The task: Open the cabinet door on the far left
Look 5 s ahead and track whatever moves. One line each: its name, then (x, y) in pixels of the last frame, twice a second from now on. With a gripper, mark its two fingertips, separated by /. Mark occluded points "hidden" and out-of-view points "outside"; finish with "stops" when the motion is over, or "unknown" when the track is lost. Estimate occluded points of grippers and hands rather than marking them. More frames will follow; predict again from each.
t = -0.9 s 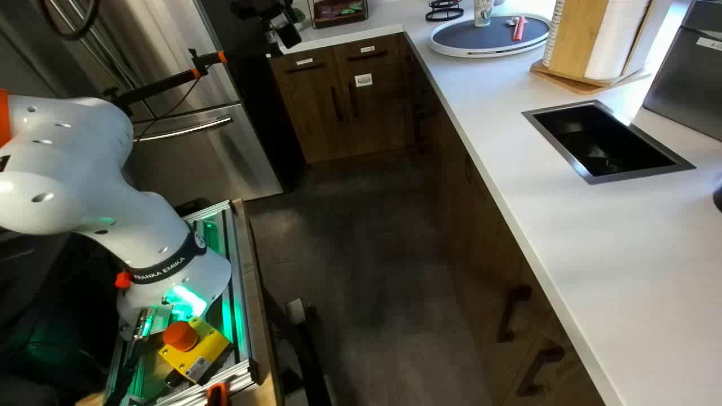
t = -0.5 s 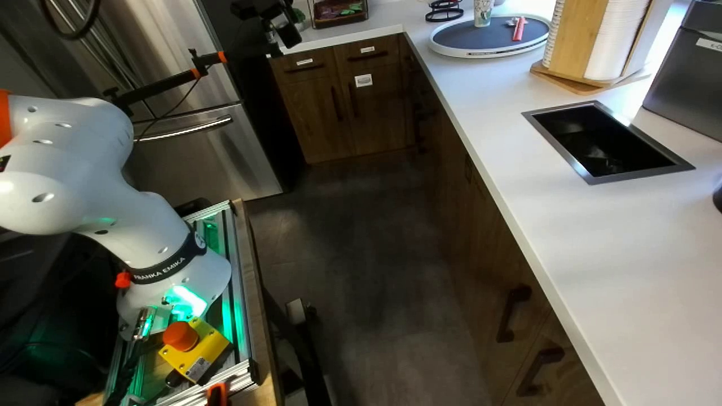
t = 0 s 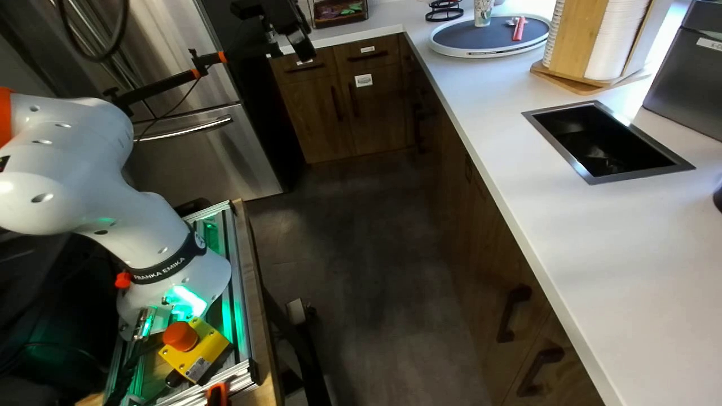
dark wooden cabinet door: (487, 264) (487, 264) (487, 264) (487, 264) (487, 264) (487, 264) (487, 264) (487, 264) (487, 264) (486, 264) (470, 266)
gripper: (313, 60)/(309, 39) (379, 136)/(365, 106) (431, 211)/(415, 174) (463, 246)/(447, 207) (467, 245)/(451, 205) (485, 256)/(466, 216) (510, 285)/(489, 243) (526, 307)/(505, 268) (528, 306)/(515, 282) (522, 299)/(519, 293) (487, 301)/(486, 295)

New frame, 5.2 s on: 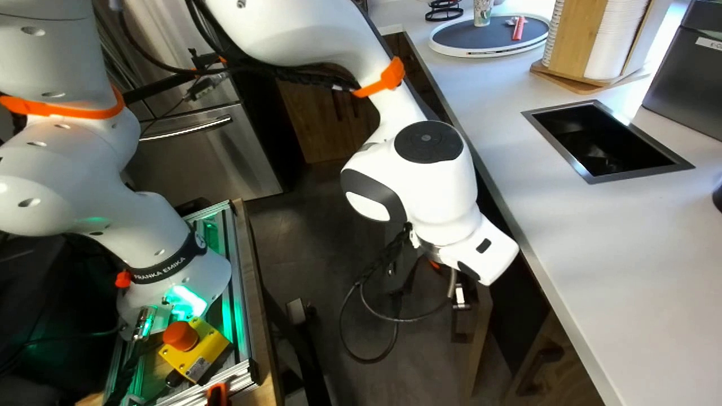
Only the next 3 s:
dark wooden cabinet door: (460, 267) (440, 264) (419, 261) (405, 259) stops
gripper: (465, 301)/(464, 295) (412, 294)/(412, 289) (356, 280)/(368, 260) (345, 249)/(368, 220) (348, 196)/(369, 167) (327, 185)/(353, 150) (362, 213)/(376, 165)

